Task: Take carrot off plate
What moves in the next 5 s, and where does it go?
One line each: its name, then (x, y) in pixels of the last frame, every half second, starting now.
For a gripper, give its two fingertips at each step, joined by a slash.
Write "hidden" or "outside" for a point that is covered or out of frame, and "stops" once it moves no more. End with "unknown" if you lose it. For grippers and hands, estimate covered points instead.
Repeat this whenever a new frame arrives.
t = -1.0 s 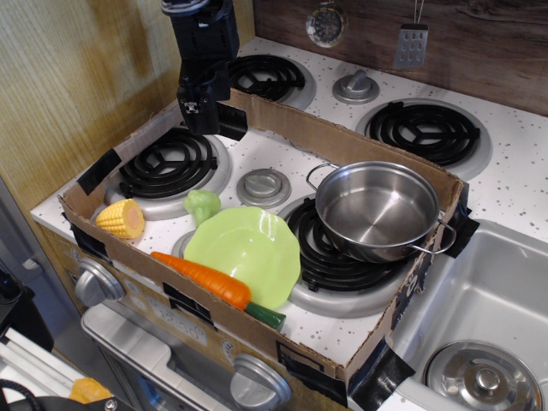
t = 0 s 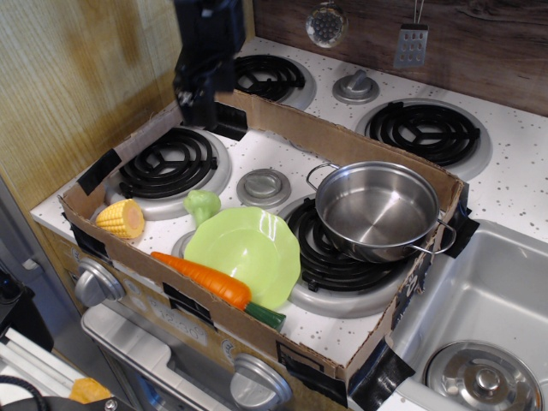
orange toy carrot with green stem: (220, 288) (220, 288) (220, 288) (220, 288) (221, 289) (224, 287) (233, 277) (264, 261) (259, 272) (258, 205) (228, 138)
black robot gripper: (201, 124)/(223, 91) (214, 183)/(244, 140) (228, 242)/(265, 188) (218, 264)/(253, 213) (227, 282)/(261, 233) (219, 283)/(254, 238) (222, 296)/(255, 249) (232, 283)/(259, 244) (225, 287)/(242, 258) (223, 219)/(241, 189) (200, 153)/(216, 125)

